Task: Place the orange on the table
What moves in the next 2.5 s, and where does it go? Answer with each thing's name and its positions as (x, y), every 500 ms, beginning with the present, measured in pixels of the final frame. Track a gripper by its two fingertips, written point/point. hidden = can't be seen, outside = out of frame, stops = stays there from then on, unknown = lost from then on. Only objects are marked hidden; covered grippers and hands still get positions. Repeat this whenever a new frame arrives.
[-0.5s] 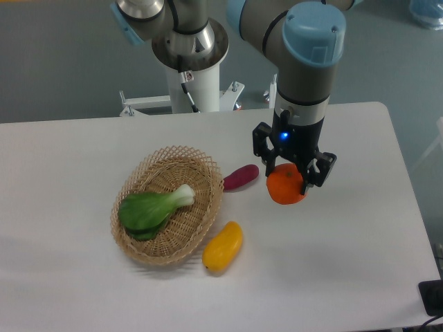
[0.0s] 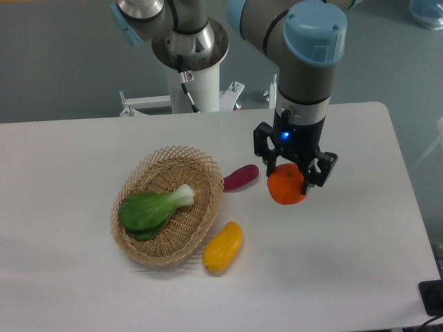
orange: (287, 184) (302, 183) (314, 183) (300, 180) (292, 178) (289, 176)
gripper: (303, 191)/(271, 175) (318, 190)/(287, 173) (326, 192)/(302, 172) (309, 191)/(291, 170) (302, 186)/(284, 166) (301, 185)/(283, 165)

